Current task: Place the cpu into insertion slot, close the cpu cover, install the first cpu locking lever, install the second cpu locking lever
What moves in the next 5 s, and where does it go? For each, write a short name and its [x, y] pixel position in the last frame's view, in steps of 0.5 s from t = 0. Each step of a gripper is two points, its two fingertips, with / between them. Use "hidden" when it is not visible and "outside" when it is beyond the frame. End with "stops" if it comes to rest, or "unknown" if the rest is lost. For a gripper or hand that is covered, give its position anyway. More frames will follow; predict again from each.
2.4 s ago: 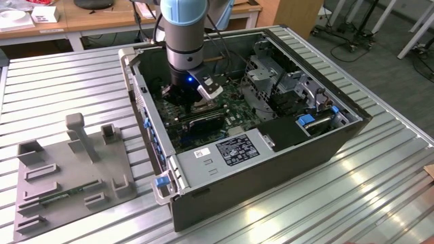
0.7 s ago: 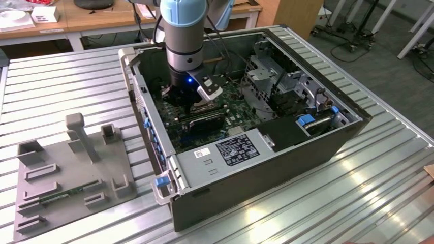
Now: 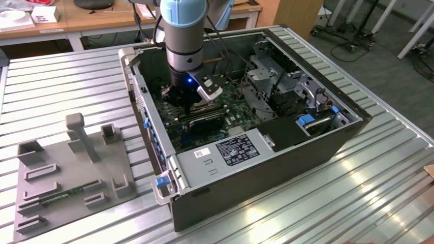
gripper: [188, 111]/[188, 111] [188, 111]/[188, 111] [188, 110]/[188, 110] [188, 109]/[188, 109] [188, 108]/[188, 108] [188, 107]/[188, 107] [189, 107]/[189, 107] [191, 107]/[191, 107] [194, 106]/[194, 106] [197, 104]/[197, 104] [199, 102]/[198, 103]

